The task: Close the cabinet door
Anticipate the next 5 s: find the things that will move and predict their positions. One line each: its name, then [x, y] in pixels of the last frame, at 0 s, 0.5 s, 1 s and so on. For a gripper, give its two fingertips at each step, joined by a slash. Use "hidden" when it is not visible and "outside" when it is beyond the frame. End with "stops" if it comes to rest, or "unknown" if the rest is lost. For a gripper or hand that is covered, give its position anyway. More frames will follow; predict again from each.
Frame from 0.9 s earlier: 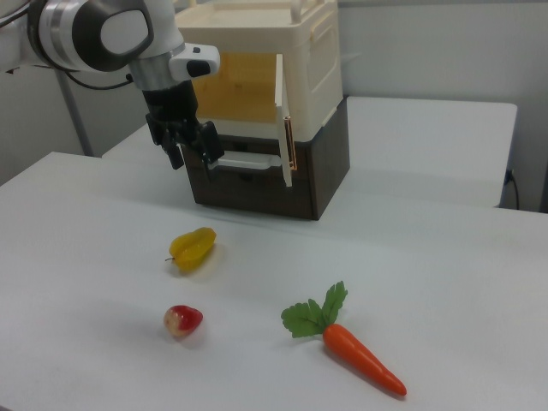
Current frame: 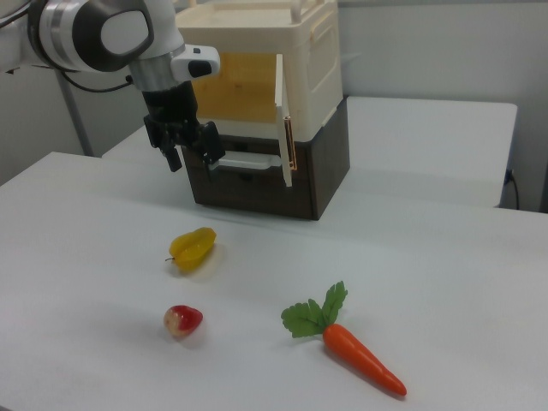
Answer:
cream cabinet door: [283, 115] [283, 115] [283, 115] [283, 115] [283, 115] [272, 115] [260, 116] [247, 114] [233, 109] [228, 100] [230, 96]
gripper: [214, 180]/[180, 170] [214, 180]/[181, 172] [203, 181]/[198, 180] [230, 189]/[229, 189] [307, 171]/[306, 171] [344, 142]/[344, 143] [310, 146]/[310, 147] [264, 149]/[263, 149] [223, 127]/[222, 127] [205, 119]/[204, 119] [198, 106]/[197, 106]

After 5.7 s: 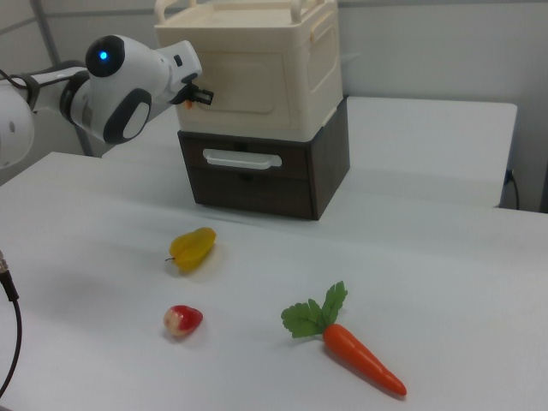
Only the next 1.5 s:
gripper: [205, 98]/[204, 98] [206, 97]/[205, 96] [205, 94]/[205, 94] [197, 136]/[193, 135]

